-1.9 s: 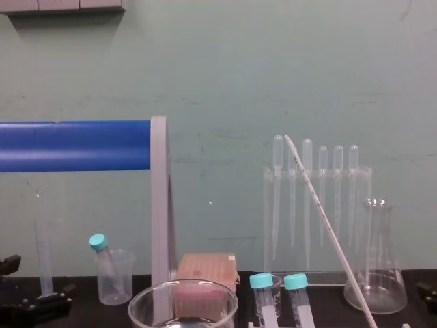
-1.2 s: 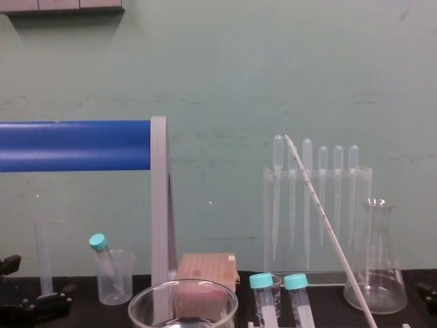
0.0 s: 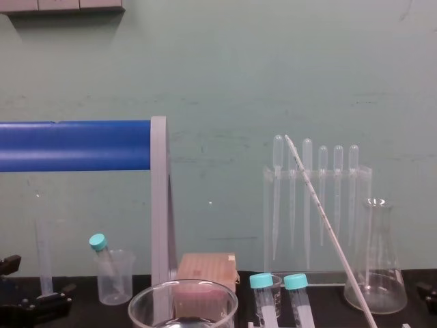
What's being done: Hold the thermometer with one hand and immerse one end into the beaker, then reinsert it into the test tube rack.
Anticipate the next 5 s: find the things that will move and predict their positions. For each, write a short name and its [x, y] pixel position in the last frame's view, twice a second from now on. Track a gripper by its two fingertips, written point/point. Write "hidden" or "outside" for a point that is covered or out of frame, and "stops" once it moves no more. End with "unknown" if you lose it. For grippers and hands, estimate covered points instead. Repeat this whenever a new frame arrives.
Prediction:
right gripper: [421, 290]/[436, 277] [422, 265]/[436, 252] [405, 207]/[433, 196] [354, 156]/[404, 147] [309, 158]/[360, 152] [290, 176]/[342, 171] [281, 194]/[333, 188] [279, 202]/[330, 196] [278, 203]/[329, 197] [280, 203]/[325, 198] [288, 202]/[317, 199]

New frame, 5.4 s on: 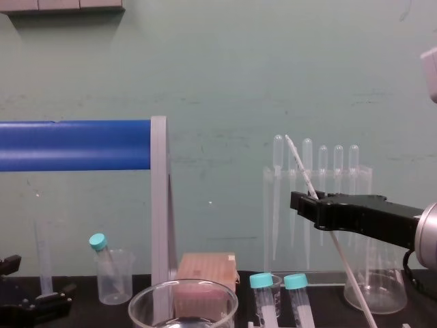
glass thermometer: [338, 248] [339, 247] [339, 246] [341, 205] [342, 164] [307, 101] [236, 87] [211, 118] [185, 148] [164, 176] [164, 194]
right gripper: [294, 201]/[311, 200] [301, 200]/[307, 200] [302, 198]/[307, 197] [305, 144]/[311, 144] [309, 90]/[314, 91] [281, 20]/[286, 21] [206, 0]/[211, 0] [177, 37]/[183, 37] [149, 74]/[156, 74] [127, 107]/[134, 108] [125, 127]/[132, 127]

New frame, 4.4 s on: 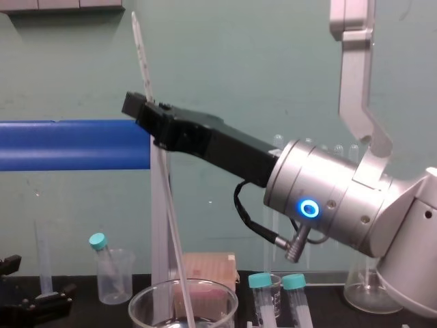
glass thermometer: [165, 173] [164, 190] [163, 201] stops
right gripper: [127, 103]/[134, 104] [125, 123]/[132, 124] [124, 135]/[131, 135] stops

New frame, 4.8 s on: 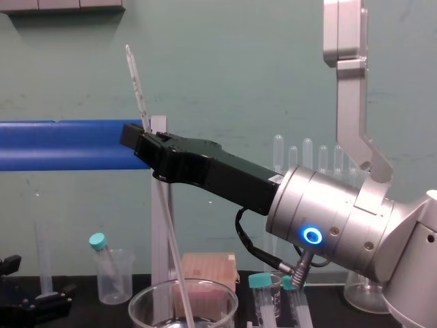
glass thermometer: [164, 200] [164, 200] [164, 200] [164, 200] [164, 200] [164, 200] [164, 200] [165, 183] [185, 112] [276, 53] [352, 74]
right gripper: [125, 134]/[132, 134] [125, 134]/[132, 134] [125, 134]/[132, 134] [125, 134]/[132, 134] [125, 134]/[132, 134] [125, 134]/[132, 134] [125, 134]/[132, 134] [129, 115]/[135, 115] [157, 21]/[163, 21] [255, 0]/[262, 0] [336, 0]/[342, 0]

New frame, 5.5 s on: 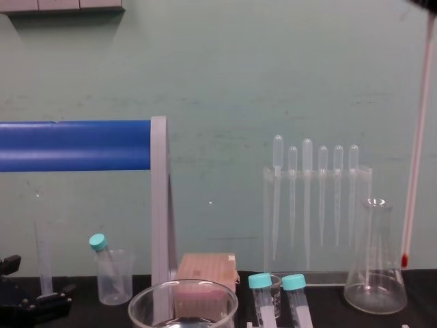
glass thermometer: [421, 113] [409, 133] [396, 153] [384, 172] [379, 194] [373, 215] [372, 230] [372, 234] [366, 238] [357, 242] [348, 247]
right gripper: [408, 0]/[414, 0] [390, 33]/[397, 33] [373, 65]/[380, 66] [356, 98]/[363, 99] [349, 124]/[355, 125] [342, 151]/[348, 151] [339, 168]/[346, 169] [340, 174]/[346, 175] [335, 174]/[349, 175] [328, 173]/[353, 174] [322, 172]/[357, 174]

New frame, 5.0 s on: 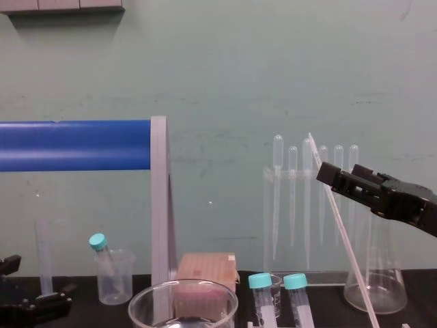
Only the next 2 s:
right gripper: [322, 172]/[357, 174] [341, 170]/[383, 169] [367, 179]/[411, 176] [416, 228]/[436, 226] [422, 262]/[436, 257]

